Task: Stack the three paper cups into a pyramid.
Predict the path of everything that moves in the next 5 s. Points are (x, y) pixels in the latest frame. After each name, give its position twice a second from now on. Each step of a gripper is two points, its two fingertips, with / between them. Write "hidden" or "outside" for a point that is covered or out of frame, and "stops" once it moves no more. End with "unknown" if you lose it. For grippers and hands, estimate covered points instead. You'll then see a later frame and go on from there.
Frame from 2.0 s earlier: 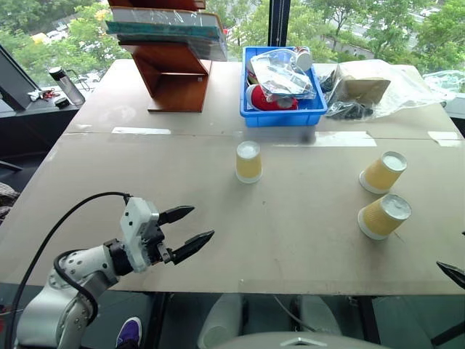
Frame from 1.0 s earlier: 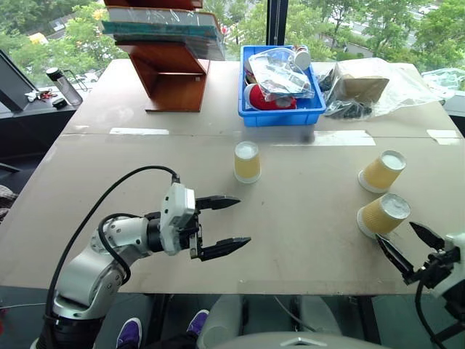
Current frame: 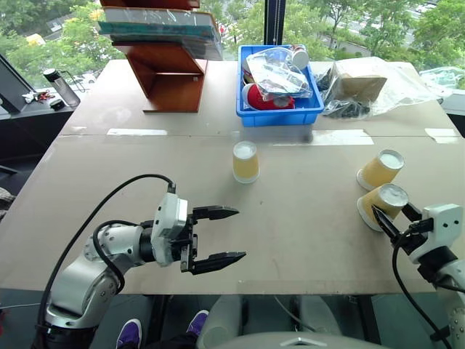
yellow paper cup: (382, 207) (338, 198) (315, 197) (285, 198) (280, 200) stops
yellow paper cup: (380, 171) (375, 168) (378, 169) (379, 169) (379, 169) (379, 169) (379, 169) (379, 169) (379, 168) (335, 179) (322, 198)
left gripper: (239, 212)/(246, 253) (233, 212)/(242, 252) (225, 215)/(237, 253) (221, 217)/(231, 255) (217, 218)/(228, 257) (221, 212)/(232, 251) (227, 201)/(238, 240) (226, 206)/(237, 245) stops
right gripper: (372, 205)/(397, 199) (330, 201)/(354, 191) (309, 201)/(330, 187) (281, 204)/(299, 186) (276, 207)/(293, 186) (308, 192)/(334, 167) (365, 159)/(400, 142) (365, 163)/(395, 155) (369, 163)/(394, 158) (325, 179)/(352, 167) (312, 198)/(337, 185)

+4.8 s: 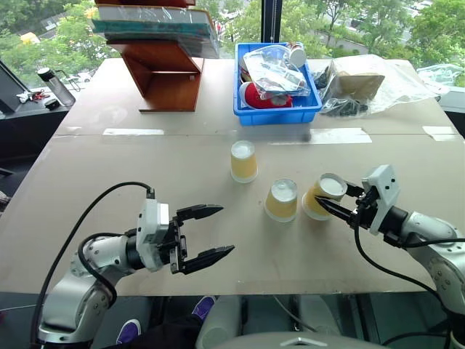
yellow paper cup: (324, 196) (319, 201) (315, 205) stops
yellow paper cup: (244, 161) (244, 161) (244, 161) (244, 161) (244, 161) (244, 161) (247, 155) (279, 148) (305, 161) (312, 176) (315, 181)
left gripper: (224, 208)/(235, 246) (223, 207)/(234, 246) (222, 204)/(234, 242) (217, 187)/(233, 214) (222, 164)/(239, 183) (232, 151)/(249, 167) (238, 147)/(253, 160) (270, 139)/(284, 153) (297, 147)/(308, 167) (305, 155)/(312, 184) (277, 164)/(285, 194)
right gripper: (314, 196)/(339, 183) (308, 202)/(333, 187) (305, 210)/(329, 190) (328, 223)/(349, 189) (345, 230)/(363, 190) (345, 234)/(365, 192) (345, 234)/(366, 194) (346, 233)/(368, 194) (350, 235)/(374, 197) (358, 234)/(385, 198) (365, 236)/(392, 202)

